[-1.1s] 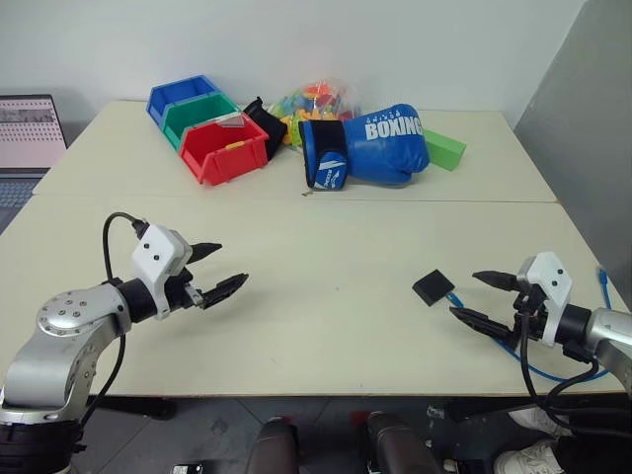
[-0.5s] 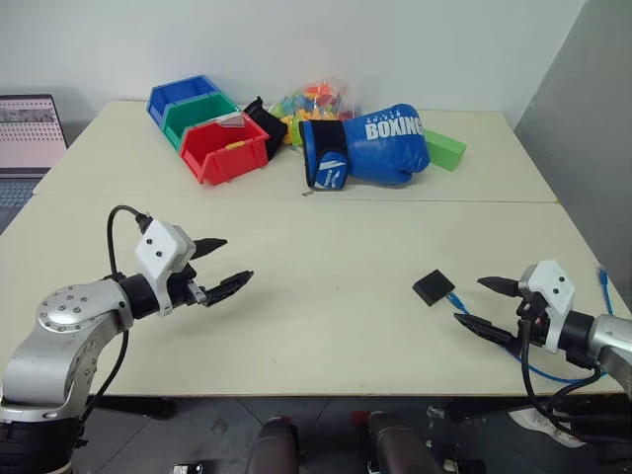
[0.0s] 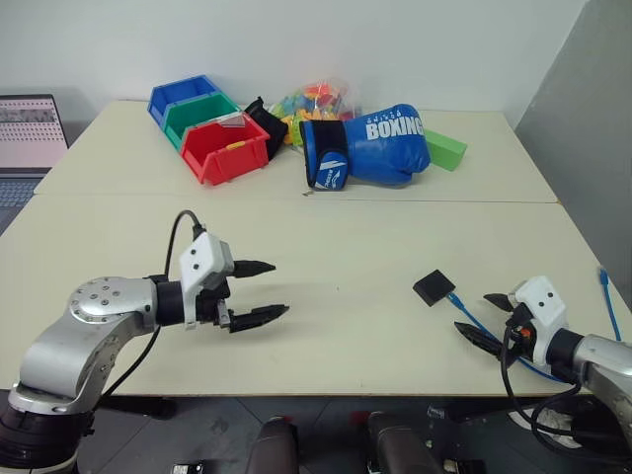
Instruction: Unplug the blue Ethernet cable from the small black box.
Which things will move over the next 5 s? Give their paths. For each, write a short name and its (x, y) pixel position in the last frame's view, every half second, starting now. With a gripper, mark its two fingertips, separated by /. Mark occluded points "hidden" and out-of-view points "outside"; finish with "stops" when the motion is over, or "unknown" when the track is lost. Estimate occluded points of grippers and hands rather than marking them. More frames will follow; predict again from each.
small black box: (433, 287) (433, 287) (422, 283) (365, 261) (339, 264) (324, 267) (311, 271) (308, 280) (304, 291) stops
blue Ethernet cable: (553, 341) (553, 341) (545, 333) (504, 296) (478, 290) (464, 285) (452, 283) (450, 290) (447, 295) stops
left gripper: (275, 268)/(289, 307) (299, 274)/(306, 319) (306, 277)/(312, 321) (310, 269)/(319, 306) (311, 267)/(319, 295) (315, 266)/(320, 285) (318, 266)/(320, 279) (316, 276)/(318, 289) (311, 287)/(313, 300) stops
right gripper: (483, 296)/(454, 322) (467, 291)/(439, 309) (441, 288)/(437, 294) (386, 253)/(383, 259) (359, 250)/(358, 258) (343, 250)/(343, 259) (333, 252)/(333, 265) (343, 262)/(341, 289) (339, 264)/(334, 291) (330, 274)/(325, 294) (324, 274)/(320, 294)

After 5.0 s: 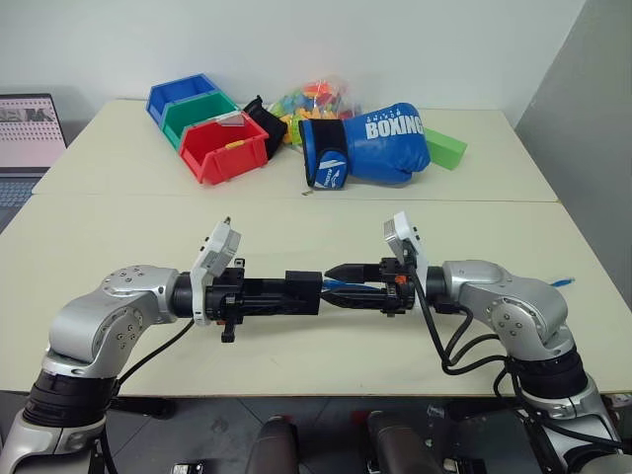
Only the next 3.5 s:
small black box: (303, 293) (302, 296) (293, 301) (264, 286) (260, 264) (220, 206) (215, 220) (215, 220)
blue Ethernet cable: (446, 295) (446, 298) (446, 301) (444, 275) (444, 268) stops
left gripper: (310, 289)/(311, 302) (309, 292)/(310, 305) (300, 297)/(301, 310) (270, 282)/(272, 293) (265, 258)/(269, 269) (220, 201)/(228, 208) (214, 215)/(224, 222) (188, 255)/(222, 267)
right gripper: (324, 274)/(320, 294) (325, 286)/(324, 293) (339, 280)/(338, 287) (353, 223)/(352, 227) (335, 220)/(334, 224) (333, 222)/(316, 264) (328, 237)/(307, 276) (340, 245)/(319, 283)

